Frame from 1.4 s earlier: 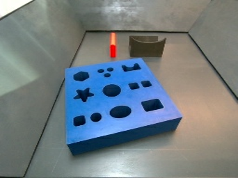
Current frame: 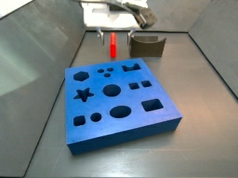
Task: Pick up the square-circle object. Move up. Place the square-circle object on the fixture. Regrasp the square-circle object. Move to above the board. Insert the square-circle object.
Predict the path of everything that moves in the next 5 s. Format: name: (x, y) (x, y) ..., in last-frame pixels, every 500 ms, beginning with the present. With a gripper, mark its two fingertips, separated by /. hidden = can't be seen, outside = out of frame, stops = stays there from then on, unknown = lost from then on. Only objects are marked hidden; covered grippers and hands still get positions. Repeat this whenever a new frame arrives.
red square-circle peg: (113, 45) (110, 44) (108, 44) (107, 41) (107, 38) (107, 34) (106, 20) (105, 7) (110, 1) (122, 1) (132, 1)
gripper: (127, 46)/(106, 46) (122, 49)/(100, 49) (112, 51)/(102, 51) (112, 49)/(102, 49) (112, 49)/(102, 49) (112, 41)/(102, 42) (113, 29)/(102, 29) (112, 10)/(100, 11) (117, 3)/(106, 4) (129, 2)/(117, 3) (139, 2)/(127, 2)

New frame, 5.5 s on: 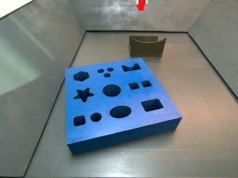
red square-circle peg: (141, 2) (147, 4) (148, 7) (146, 22) (146, 30) (147, 34) (147, 35) stops
gripper: (149, 4)/(137, 5) (157, 5)/(145, 6) (158, 5)/(146, 5) (155, 21)/(144, 20) (155, 33)/(144, 33) (155, 33)/(145, 33) (164, 25)/(140, 24) (169, 4)/(143, 4) (172, 0)/outside (171, 2)/outside (169, 2)/outside

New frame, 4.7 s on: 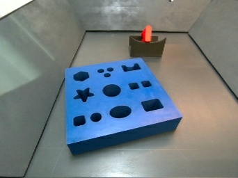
red square-circle peg: (147, 36) (147, 36) (147, 36) (147, 36) (147, 36) (147, 36) (147, 36) (147, 36) (147, 34) (153, 23) (157, 8)
gripper: (170, 2)/outside (169, 1)/outside outside outside outside (159, 18)/(136, 17) (157, 34)/(135, 34) (157, 39)/(136, 40) (151, 39)/(142, 40) (158, 26)/(147, 26) (164, 8)/(153, 9)

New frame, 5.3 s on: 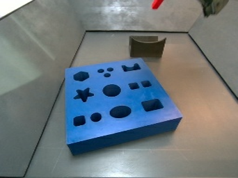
red square-circle peg: (158, 1) hidden hidden hidden hidden hidden (129, 1) (117, 23) (106, 43) (102, 58) (94, 70)
gripper: outside outside outside outside outside outside outside (130, 13)/(111, 7) (115, 50)/(101, 41) (112, 64)/(102, 52) (98, 70)/(93, 57)

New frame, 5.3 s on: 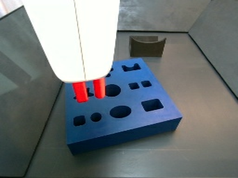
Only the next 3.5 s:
red square-circle peg: (86, 74) (85, 84) (84, 95) (84, 97) (84, 100) (85, 104) (87, 107) (89, 112)
gripper: (87, 79)/(83, 64) (84, 95)/(81, 79) (83, 102)/(81, 87) (82, 103)/(80, 88) (80, 106)/(78, 90) (81, 106)/(79, 90) (84, 112)/(82, 97) (88, 113)/(85, 99)

